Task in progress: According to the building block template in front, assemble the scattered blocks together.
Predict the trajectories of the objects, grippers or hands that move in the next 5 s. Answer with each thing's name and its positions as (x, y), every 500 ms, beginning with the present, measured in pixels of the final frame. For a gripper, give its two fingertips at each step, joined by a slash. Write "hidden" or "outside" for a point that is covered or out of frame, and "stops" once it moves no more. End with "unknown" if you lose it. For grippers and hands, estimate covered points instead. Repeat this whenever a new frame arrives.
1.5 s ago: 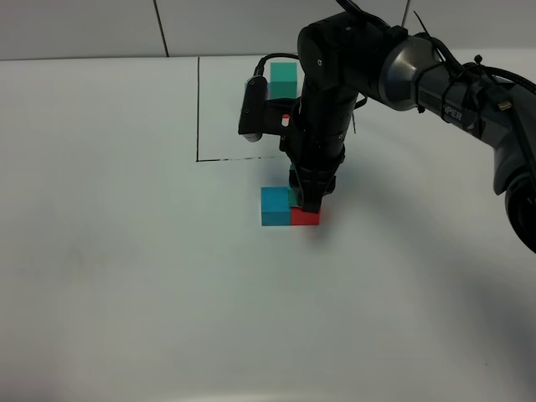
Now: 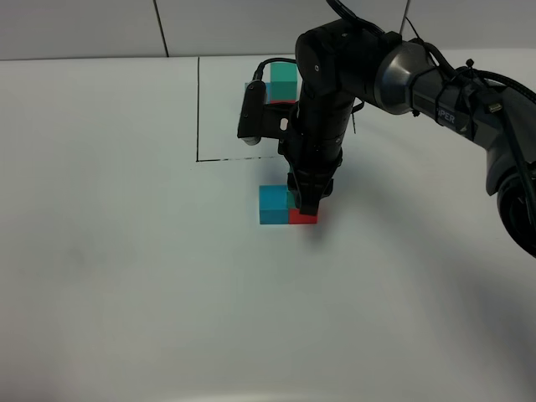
black gripper: (308, 214)/(307, 186) (310, 210)/(310, 185) (312, 207)/(313, 183) (330, 199)/(334, 178) (399, 211)/(394, 188) (445, 116)/(435, 106) (527, 137)/(517, 121) outside outside outside outside

